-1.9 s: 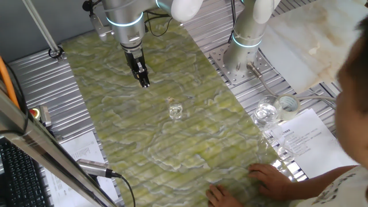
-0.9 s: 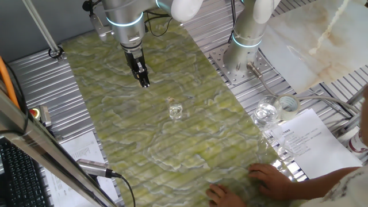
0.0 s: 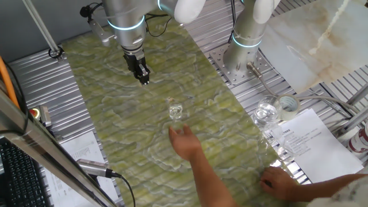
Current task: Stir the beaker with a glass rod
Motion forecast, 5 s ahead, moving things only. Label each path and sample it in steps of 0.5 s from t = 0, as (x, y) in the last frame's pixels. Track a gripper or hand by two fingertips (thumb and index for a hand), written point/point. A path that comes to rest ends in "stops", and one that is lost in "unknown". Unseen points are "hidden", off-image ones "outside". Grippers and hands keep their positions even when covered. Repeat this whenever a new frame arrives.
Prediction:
clear glass rod: (172, 106) (172, 106) (172, 106) (172, 105) (171, 102) (171, 101) (171, 99) (171, 97) (170, 93) (171, 88) (171, 87)
hand on the left: (185, 126)/(171, 126) (181, 116)/(171, 116) (176, 107)/(170, 106) (173, 100)/(170, 98) (172, 98)/(168, 95) (171, 97)/(168, 94) (172, 96)/(168, 93) (171, 94)/(168, 91) (171, 91)/(167, 88) stops
gripper: (143, 84)/(135, 74) (139, 80)/(139, 79) (139, 79)/(139, 79) (139, 79)/(139, 79) (139, 79)/(139, 79) (139, 79)/(139, 79) (139, 79)/(139, 79) (138, 80)/(138, 80) (137, 80)/(137, 80) (138, 78)/(138, 78) (140, 77)/(140, 77)

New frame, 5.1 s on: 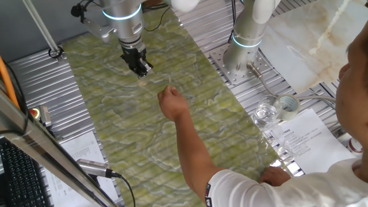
clear glass rod: (171, 87) (171, 85) (170, 82) (169, 80) (168, 77) (167, 76) stops
hand on the left: (172, 89)/(168, 86) (172, 87)/(168, 84) (171, 85)/(167, 83) (170, 84)/(167, 81) (170, 83)/(167, 80) (170, 82)/(166, 80) (170, 81)/(166, 79) (170, 79)/(166, 76) stops
hand on the right: (265, 186)/(260, 180) (267, 183)/(263, 177) stops
gripper: (140, 77)/(140, 77) (147, 72)/(147, 72) (150, 66)/(150, 66) (150, 64)/(150, 64) (151, 63)/(151, 63) (157, 58)/(157, 58) (164, 59)/(159, 57) (168, 63)/(163, 60) (169, 65)/(164, 63) stops

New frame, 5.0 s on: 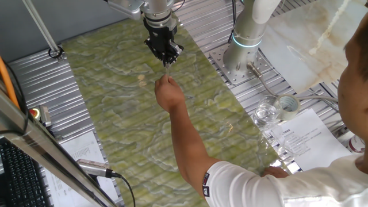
clear glass rod: (168, 74) (168, 74) (168, 75) (170, 80) (170, 81) (170, 83) (170, 85) hidden hidden hidden hidden
hand on the left: (170, 78)/(166, 75) (170, 78)/(166, 74) (171, 78)/(167, 74) (173, 82)/(168, 79) (173, 83)/(168, 79) (173, 86)/(168, 81) (173, 87)/(168, 83) (161, 77)/(148, 72) (149, 67)/(128, 62) (166, 48)/(135, 46) (170, 45)/(138, 45)
hand on the right: (267, 180)/(262, 174) (267, 180)/(262, 174) (267, 181)/(262, 175) (265, 185)/(260, 179) (265, 186)/(260, 180) (265, 186)/(260, 181) (265, 187)/(260, 181) stops
gripper: (167, 64)/(166, 63) (167, 64)/(166, 63) (168, 65)/(167, 64) (170, 68)/(168, 67) (169, 69)/(168, 68) (169, 71)/(167, 70) (168, 72)/(167, 71) stops

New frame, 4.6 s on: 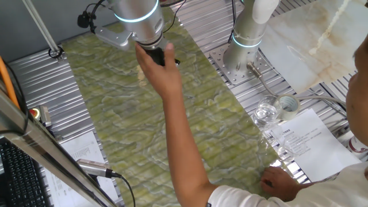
hand on the right: (266, 190)/(261, 182) (266, 190)/(261, 182) (266, 190)/(261, 182) (266, 190)/(261, 182) (266, 190)/(261, 182) (266, 190)/(261, 182) (266, 190)/(261, 182) (266, 190)/(261, 182) (266, 190)/(261, 182) (246, 173)/(243, 161) (213, 144)/(213, 124)

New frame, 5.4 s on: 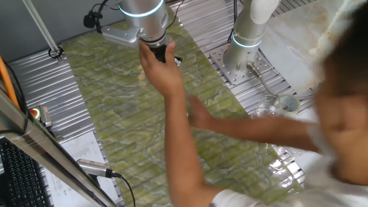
hand on the right: (186, 121)/(189, 95) (185, 121)/(188, 102) (183, 122)/(187, 107) (183, 121)/(185, 104) (182, 120)/(183, 103) (181, 119)/(182, 102) (181, 118)/(181, 102) (182, 118)/(181, 102) (182, 118)/(181, 102) (182, 116)/(182, 98) (182, 114)/(183, 95)

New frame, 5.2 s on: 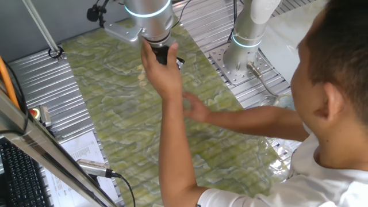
hand on the left: (175, 43)/(144, 39) (173, 47)/(143, 45) (173, 45)/(143, 43) (173, 44)/(142, 41) (173, 50)/(141, 50) (178, 47)/(147, 43) (172, 48)/(142, 46) (175, 52)/(144, 48) (178, 90)/(150, 87) (180, 137)/(156, 136) (182, 183)/(163, 184)
hand on the right: (182, 113)/(183, 94) (178, 97)/(177, 85) (178, 95)/(176, 84) (179, 95)/(176, 84) (178, 94)/(176, 84) (179, 94)/(178, 85) (176, 95)/(173, 85) (176, 95)/(173, 86) (175, 94)/(172, 86) (173, 92)/(170, 86) (171, 91)/(167, 87)

